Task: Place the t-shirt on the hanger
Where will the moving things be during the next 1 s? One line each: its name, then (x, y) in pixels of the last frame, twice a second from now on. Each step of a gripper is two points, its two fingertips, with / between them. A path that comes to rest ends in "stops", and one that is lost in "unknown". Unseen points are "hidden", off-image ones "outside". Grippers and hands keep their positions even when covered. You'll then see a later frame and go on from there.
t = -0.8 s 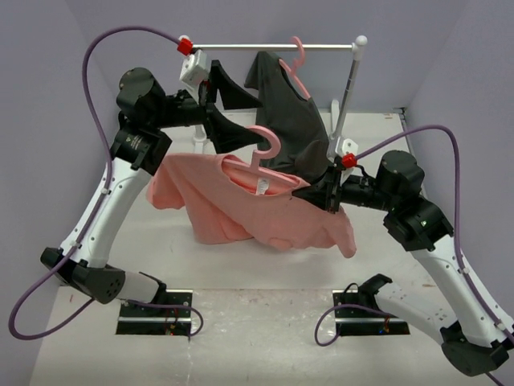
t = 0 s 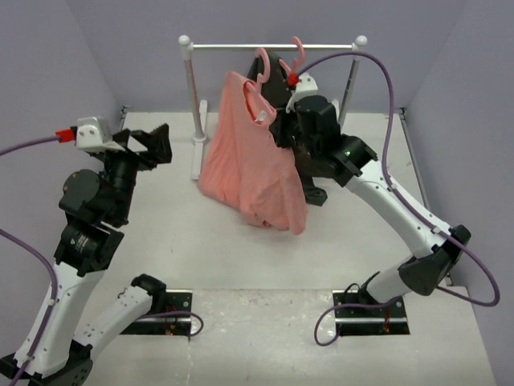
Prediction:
pink t-shirt: (252, 158) (250, 148) (249, 143)
pink plastic hanger: (259, 98) (259, 79) (256, 75)
robot's left gripper: (131, 128)/(167, 124) (145, 162)/(179, 162) (138, 167)/(171, 162)
robot's right gripper: (272, 126)/(274, 126) (258, 95)/(260, 95) (257, 106)/(262, 106)

